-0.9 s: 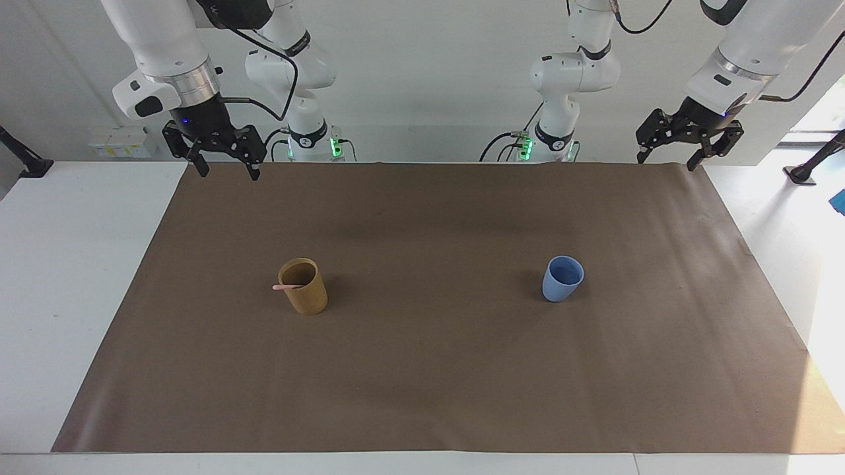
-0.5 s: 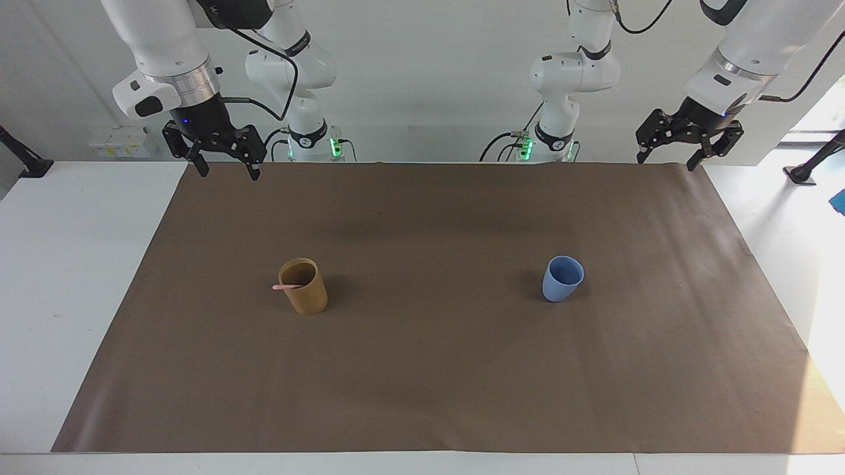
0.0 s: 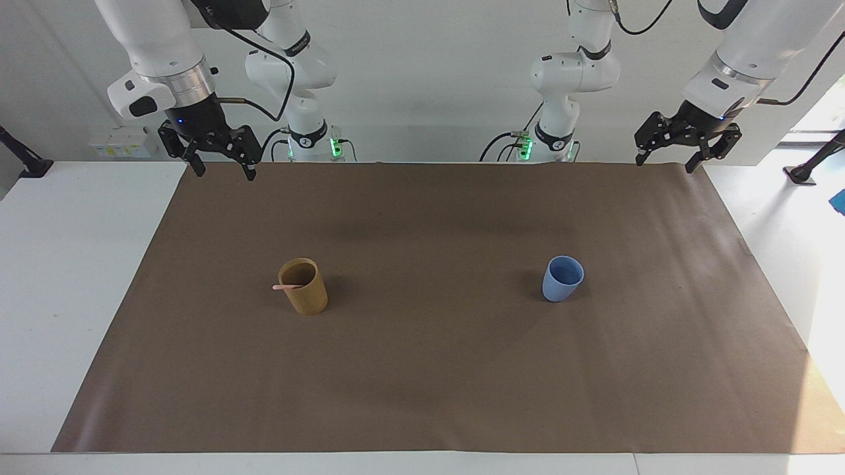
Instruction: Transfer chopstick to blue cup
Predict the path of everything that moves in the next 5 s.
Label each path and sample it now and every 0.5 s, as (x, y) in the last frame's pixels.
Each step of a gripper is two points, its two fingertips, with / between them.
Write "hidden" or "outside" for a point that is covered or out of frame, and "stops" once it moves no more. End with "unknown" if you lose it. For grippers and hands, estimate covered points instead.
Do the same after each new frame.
blue cup: (562, 278) (562, 278) (562, 278) (563, 278) (563, 276) (547, 268) (479, 253) (451, 262) (447, 266) stops
left gripper: (199, 175)/(251, 179) (199, 175)/(250, 179) (201, 177)/(251, 181) (202, 177)/(252, 181) (201, 179)/(251, 183) (200, 183)/(251, 187) (203, 208)/(255, 210) (235, 268)/(284, 268) (253, 282)/(294, 279) (266, 290)/(288, 288) (269, 285)/(276, 285)
right gripper: (639, 165)/(688, 173) (613, 208)/(657, 211) (579, 250)/(618, 246) (568, 268)/(603, 263) (574, 269)/(589, 265) (558, 261)/(566, 259) (490, 244)/(498, 244) (460, 253)/(470, 254) (449, 258)/(472, 258) (485, 249)/(522, 251) (560, 234)/(605, 238)

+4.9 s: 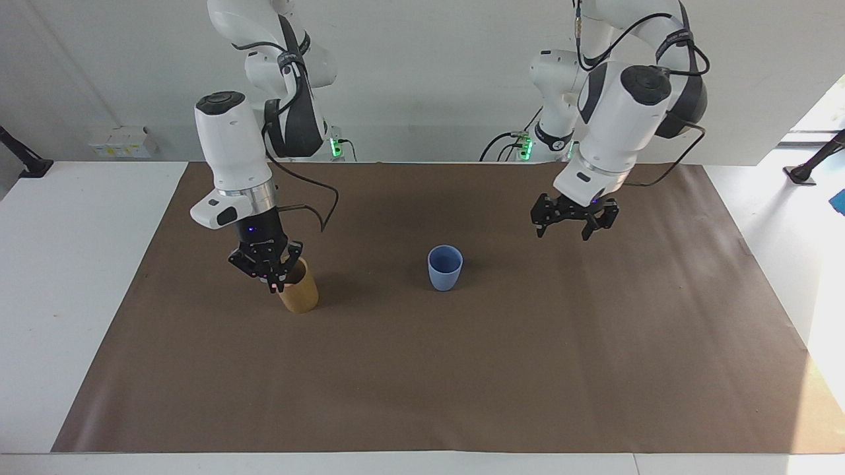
pink chopstick: (283, 284) (279, 277) (310, 240) (409, 210) (440, 237) (445, 253) (447, 267) stops
left gripper: (273, 290)/(280, 290) (257, 272)/(265, 272) (293, 230)/(302, 228) (396, 197)/(405, 195) (434, 226)/(442, 224) (441, 239)/(449, 237) (416, 243)/(452, 234) (352, 233)/(401, 228) (255, 209)/(304, 213) (204, 186)/(255, 192) (204, 183)/(254, 189)
right gripper: (540, 236)/(585, 239) (610, 228)/(656, 235) (631, 179)/(683, 185) (642, 165)/(693, 170) stops

